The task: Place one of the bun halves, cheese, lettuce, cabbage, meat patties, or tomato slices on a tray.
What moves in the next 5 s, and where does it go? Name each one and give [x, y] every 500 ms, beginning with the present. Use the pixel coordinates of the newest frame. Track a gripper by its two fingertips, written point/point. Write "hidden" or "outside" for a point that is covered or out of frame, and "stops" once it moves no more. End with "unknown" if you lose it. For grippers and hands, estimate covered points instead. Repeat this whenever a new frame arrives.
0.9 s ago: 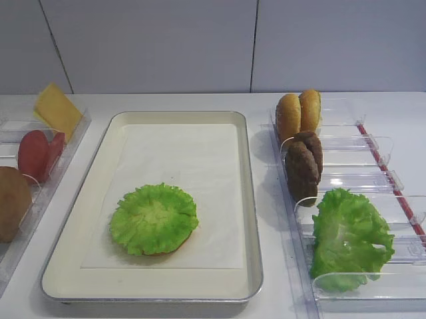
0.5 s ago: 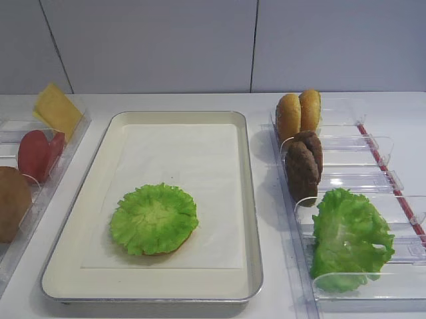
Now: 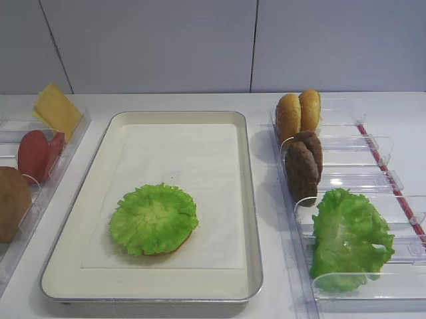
red tomato slice: [53, 156] [53, 156] [53, 156] [52, 156] [51, 156] [53, 146] [71, 114] [120, 171] [156, 205] [166, 205] [164, 210]
robot's left gripper: outside outside outside [10, 125]/[34, 127] [50, 140]/[71, 143] [42, 145]/[46, 146] [67, 85]/[71, 85] [104, 183]/[107, 182] [155, 192]/[158, 190] [157, 199]/[160, 197] [154, 205]/[157, 203]

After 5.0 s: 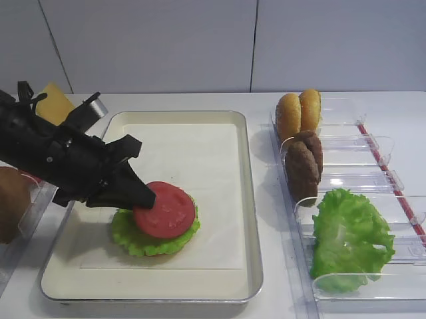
robot's left gripper: [154, 205]/[157, 203] [142, 207]/[155, 200] [99, 204]/[116, 201] [44, 147]/[65, 147] outside outside outside outside outside outside outside

